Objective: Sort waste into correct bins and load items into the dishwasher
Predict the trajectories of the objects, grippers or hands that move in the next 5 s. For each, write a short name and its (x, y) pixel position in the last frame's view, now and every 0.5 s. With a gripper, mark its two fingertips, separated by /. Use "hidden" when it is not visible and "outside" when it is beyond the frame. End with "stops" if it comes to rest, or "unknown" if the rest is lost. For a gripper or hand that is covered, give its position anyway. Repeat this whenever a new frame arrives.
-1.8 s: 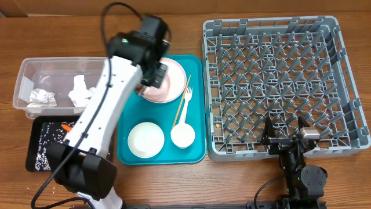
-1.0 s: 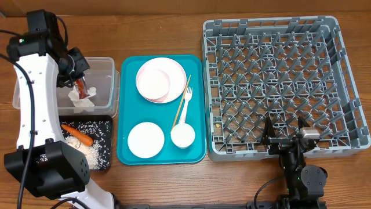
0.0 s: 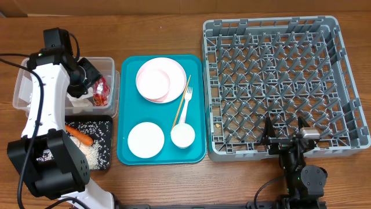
robot's left gripper: (87, 89)/(98, 78) (76, 81)/(99, 61) (73, 76)/(97, 55) (73, 76)/(97, 55) (73, 76)/(97, 55) (73, 76)/(97, 55) (73, 76)/(97, 55) (74, 76)/(97, 55) (74, 76)/(97, 55) (74, 76)/(97, 55) (77, 81)/(99, 60)
robot's right gripper: (268, 118)/(298, 117) (268, 118)/(298, 117) (268, 118)/(298, 117) (268, 118)/(298, 117) (268, 118)/(298, 117) (268, 118)/(298, 117) (267, 118)/(296, 117) (282, 119)/(314, 118) (290, 109)/(326, 114) (290, 116)/(325, 123) (289, 118)/(325, 125)

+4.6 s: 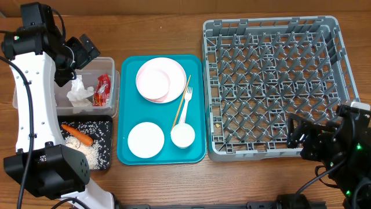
robot's left gripper: (74, 76)/(97, 55) (79, 85)/(102, 64) (140, 90)/(148, 88) (160, 95)/(162, 94) (164, 112)/(164, 112) (161, 119)/(170, 119) (170, 131)/(178, 132) (170, 135)/(178, 136) (171, 134)/(177, 135) (171, 133)/(177, 134) (173, 134)/(173, 134)

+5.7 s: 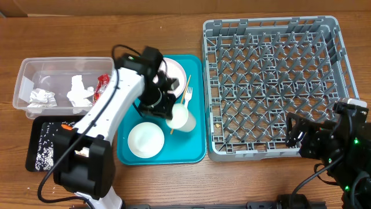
white cup: (181, 118) (197, 117) (212, 117) (226, 118) (229, 121) (230, 122) (231, 121) (233, 122) (235, 121) (238, 121) (240, 124)
robot's left gripper: (171, 118)/(171, 118) (195, 101)/(195, 101) (219, 111)/(219, 111) (221, 112)/(221, 112) (226, 117)/(226, 117) (226, 116)/(226, 116) (227, 114)/(227, 114) (231, 117)/(231, 117) (233, 114)/(233, 114) (239, 120)/(238, 120) (240, 120)/(240, 120)
robot's right gripper: (288, 115)/(323, 122) (253, 135)/(277, 120) (243, 138)/(263, 121) (240, 145)/(255, 121) (239, 141)/(253, 119) (238, 139)/(250, 118) stops

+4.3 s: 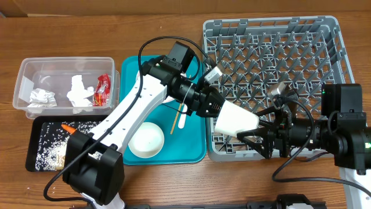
white cup: (237, 120) (239, 123) (242, 126) (243, 127) (242, 125) (241, 123) (242, 119) (245, 115) (256, 105) (270, 109) (277, 118)
robot's left gripper: (234, 114)/(234, 114) (240, 121)/(240, 121) (240, 120)/(240, 120) (240, 120)/(240, 120) (239, 119)/(239, 119) (239, 119)/(239, 119) (232, 110)/(232, 112) (231, 107)/(230, 111) (219, 113)/(221, 115) (215, 113)/(217, 115) (214, 113)/(217, 116)
robot's right gripper: (239, 137)/(249, 119) (239, 136)/(249, 120) (239, 140)/(252, 121) (240, 140)/(251, 125) (241, 138)/(250, 124) (240, 134)/(249, 120) (241, 131)/(250, 117) (243, 128)/(254, 115) (255, 112)/(271, 108) (266, 113)/(285, 117) (269, 116)/(288, 122)

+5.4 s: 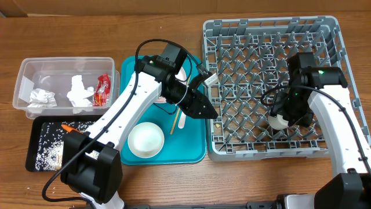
robot's left gripper: (214, 114)/(217, 116) (214, 114)/(217, 116) (213, 114)/(216, 116) (195, 102)/(197, 104) (132, 112)/(158, 113) (126, 129)/(158, 129) (128, 136)/(150, 136) (126, 133)/(148, 131) (126, 129)/(146, 128) (126, 137)/(145, 136) (127, 140)/(146, 140)
robot's right gripper: (274, 115)/(293, 122) (275, 115)/(294, 122) (271, 114)/(298, 123) (269, 113)/(298, 124) (267, 113)/(297, 124) (272, 100)/(305, 112) stops

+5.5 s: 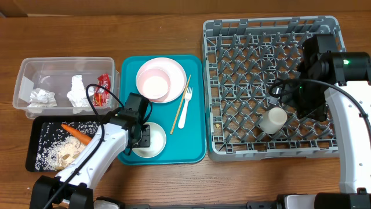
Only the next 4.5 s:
white bowl: (148, 140) (148, 140) (149, 139) (151, 140) (154, 138) (162, 134) (174, 127) (185, 121) (188, 123) (188, 123)
robot's left gripper: (129, 141)/(143, 140) (131, 140)/(143, 140) (132, 139)/(144, 138) (134, 141)/(141, 141) (139, 141)/(139, 141) (143, 122)/(143, 122) (162, 120)/(162, 120) (169, 121)/(170, 121) (172, 123)/(173, 123) (172, 123)/(173, 123)
robot's right gripper: (271, 102)/(303, 114) (271, 102)/(303, 114) (271, 102)/(303, 114) (271, 102)/(303, 114) (271, 102)/(303, 114) (258, 103)/(289, 112) (216, 114)/(245, 109) (196, 126)/(224, 116) (194, 123)/(211, 118) (199, 118)/(212, 116)

